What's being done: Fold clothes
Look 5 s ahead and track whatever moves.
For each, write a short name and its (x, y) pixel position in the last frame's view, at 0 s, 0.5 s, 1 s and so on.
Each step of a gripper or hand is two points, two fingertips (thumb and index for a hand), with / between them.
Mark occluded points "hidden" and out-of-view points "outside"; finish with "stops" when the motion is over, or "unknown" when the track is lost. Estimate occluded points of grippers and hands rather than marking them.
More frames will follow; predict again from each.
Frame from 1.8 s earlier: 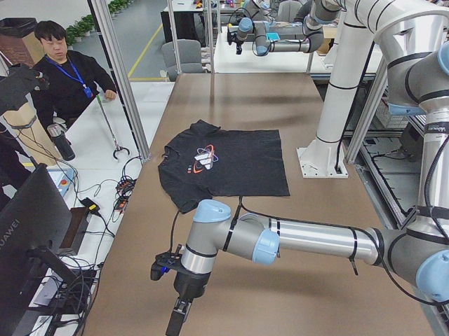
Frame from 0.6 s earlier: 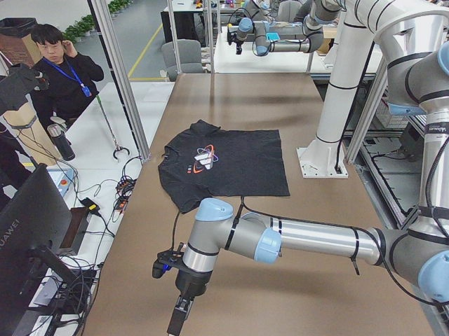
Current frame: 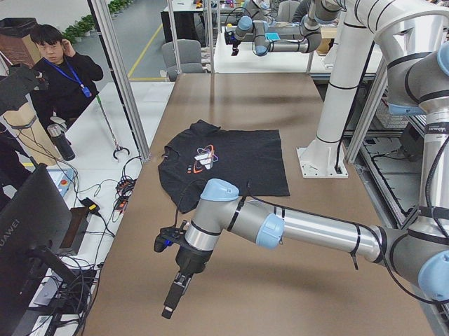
left gripper: (165, 317)/(168, 318) (155, 295)/(158, 297) (146, 274)/(149, 275) (153, 254)/(156, 255) (163, 235)/(166, 236) (172, 215)/(176, 217) (173, 207)/(176, 208) (173, 199)/(177, 199) (174, 190)/(177, 191) (180, 165)/(182, 165) (186, 158)/(188, 159)
right gripper: (232, 56)/(236, 56) (226, 62)/(230, 62) (220, 67)/(223, 67) (216, 79)/(220, 79) (213, 93)/(217, 92) (211, 106)/(213, 105) stops
human hand: (65, 47)/(62, 41) (65, 48)/(62, 42) (65, 48)/(62, 43) (73, 62)/(71, 59) (83, 79)/(82, 79) (93, 95)/(94, 98) outside outside outside outside outside

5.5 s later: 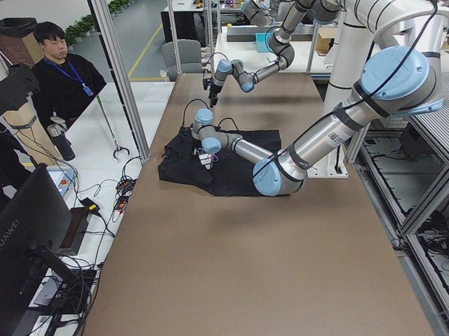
left gripper: (193, 155)/(195, 155) (193, 157)/(196, 158) (192, 159)/(196, 160) (193, 161)/(197, 161) (193, 162)/(198, 163) (194, 163)/(198, 164) (193, 160)/(197, 161) (191, 160)/(195, 161) (190, 160)/(195, 162) (192, 162)/(197, 163) (195, 163)/(199, 165)
right gripper: (210, 108)/(213, 107) (207, 112)/(210, 112) (203, 117)/(206, 117) (201, 120)/(203, 120) (201, 120)/(203, 121) (201, 121)/(203, 121) (198, 118)/(200, 118) (196, 120)/(199, 121) (196, 125)/(198, 126) (199, 129)/(202, 130) (202, 134)/(205, 134)

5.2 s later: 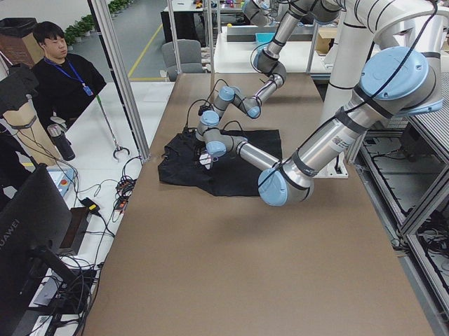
left gripper: (196, 164)/(200, 165) (232, 170)/(236, 171) (266, 177)/(270, 178) (280, 190)/(285, 191) (288, 198)/(293, 199) (287, 198)/(291, 200) (286, 196)/(291, 199) (286, 195)/(290, 197) (286, 193)/(289, 195) stops
right gripper: (203, 135)/(206, 136) (231, 133)/(233, 134) (256, 131)/(259, 132) (266, 128)/(269, 129) (272, 126)/(275, 127) (272, 126)/(275, 127) (273, 127)/(276, 128) (274, 128)/(277, 129) stops

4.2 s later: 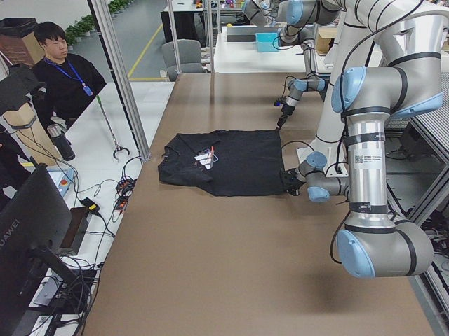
black printed T-shirt: (224, 162) (224, 161) (224, 161) (223, 159) (227, 158) (243, 158) (246, 159) (243, 159) (240, 160) stops
left gripper: (286, 192)/(289, 194) (286, 191)/(289, 192) (286, 189)/(288, 190) (279, 176)/(281, 177) (276, 161)/(278, 163) (291, 152)/(293, 154) (281, 153)/(283, 154) (261, 158)/(264, 159) (242, 163)/(245, 163) (230, 168)/(233, 169) (221, 174)/(226, 174)
right gripper: (276, 130)/(278, 131) (276, 129)/(279, 130) (277, 128)/(279, 128) (275, 119)/(277, 119) (277, 106)/(279, 106) (295, 99)/(297, 99) (286, 98)/(288, 98) (267, 100)/(269, 100) (248, 102)/(250, 102) (236, 108)/(238, 108) (227, 116)/(230, 117)

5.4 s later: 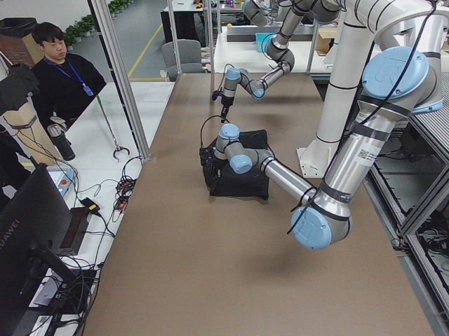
black printed T-shirt: (237, 163) (237, 163) (237, 163) (237, 163) (237, 163) (234, 164) (229, 164) (218, 159) (209, 156) stops
left gripper: (215, 178)/(220, 178) (224, 184)/(230, 184) (246, 198)/(250, 199) (254, 200)/(258, 201) (260, 200)/(264, 201) (253, 199)/(257, 200) (237, 195)/(240, 195) (193, 182)/(196, 182) (174, 167)/(177, 168) (168, 167)/(171, 168) (163, 169)/(166, 170)

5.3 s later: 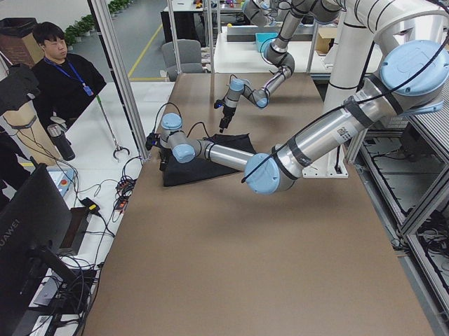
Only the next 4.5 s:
black printed T-shirt: (208, 158) (208, 158) (209, 158) (210, 158) (213, 157) (216, 156) (220, 156) stops
left gripper: (161, 170)/(163, 171) (162, 172)/(165, 173) (163, 173)/(166, 174) (166, 169)/(169, 170) (167, 169)/(170, 170) (168, 172)/(171, 173) (168, 174)/(172, 175) stops
right gripper: (220, 132)/(222, 133) (223, 134)/(226, 135) (226, 136)/(230, 136) (232, 134)/(234, 135) (236, 133)/(238, 134) (239, 133)/(241, 133) (242, 132)/(245, 132) (239, 135)/(242, 136) (235, 140)/(238, 140) (231, 144)/(234, 144)

